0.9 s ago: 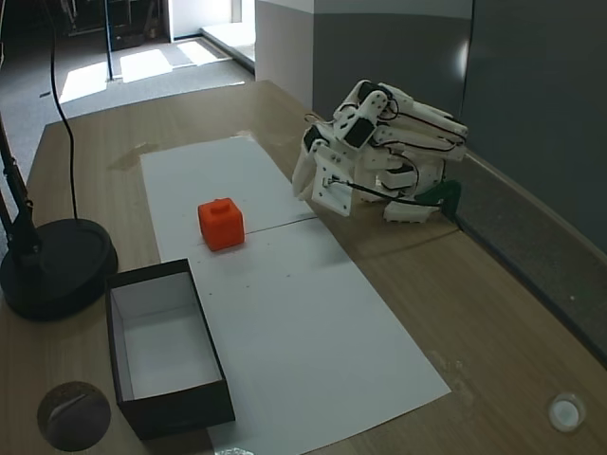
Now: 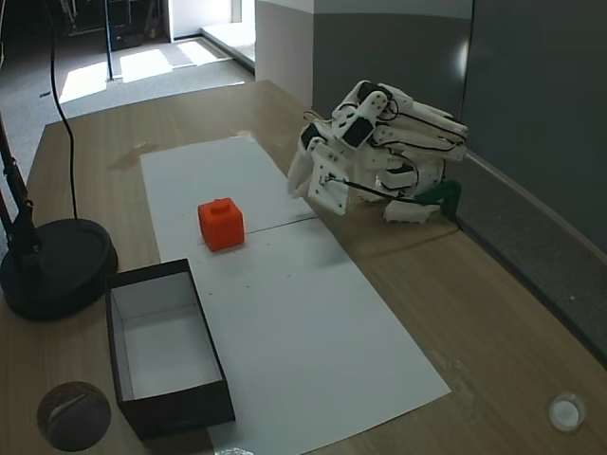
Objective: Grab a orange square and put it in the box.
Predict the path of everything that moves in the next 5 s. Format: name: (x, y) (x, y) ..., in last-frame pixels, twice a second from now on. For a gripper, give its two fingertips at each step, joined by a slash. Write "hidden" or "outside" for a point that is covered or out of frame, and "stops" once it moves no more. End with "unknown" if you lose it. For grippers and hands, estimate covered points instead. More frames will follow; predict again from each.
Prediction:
orange cube block: (221, 225) (221, 225) (221, 225) (221, 225) (227, 224) (193, 197) (161, 188) (144, 252) (149, 293) (155, 337) (153, 337)
white robot gripper: (289, 193)/(294, 197) (241, 97)/(263, 144) (205, 146)/(255, 179) (182, 194)/(239, 212) (203, 224)/(241, 228) (174, 198)/(210, 201) (145, 183)/(188, 184) (125, 249)/(168, 250) (123, 279)/(168, 285) (108, 270)/(168, 285) outside

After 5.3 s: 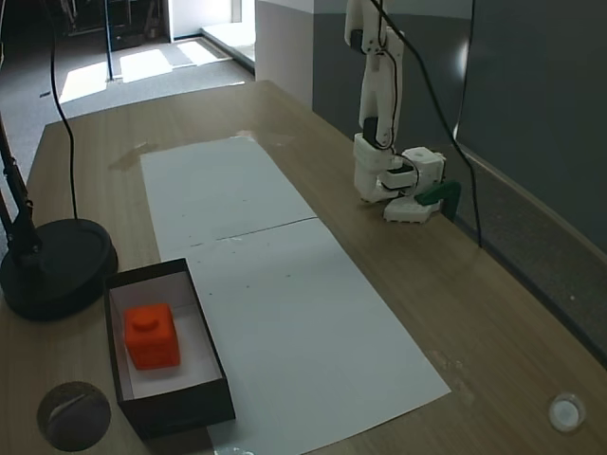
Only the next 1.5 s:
white robot gripper: outside outside (347, 27)/(347, 34) (323, 43)/(322, 51)

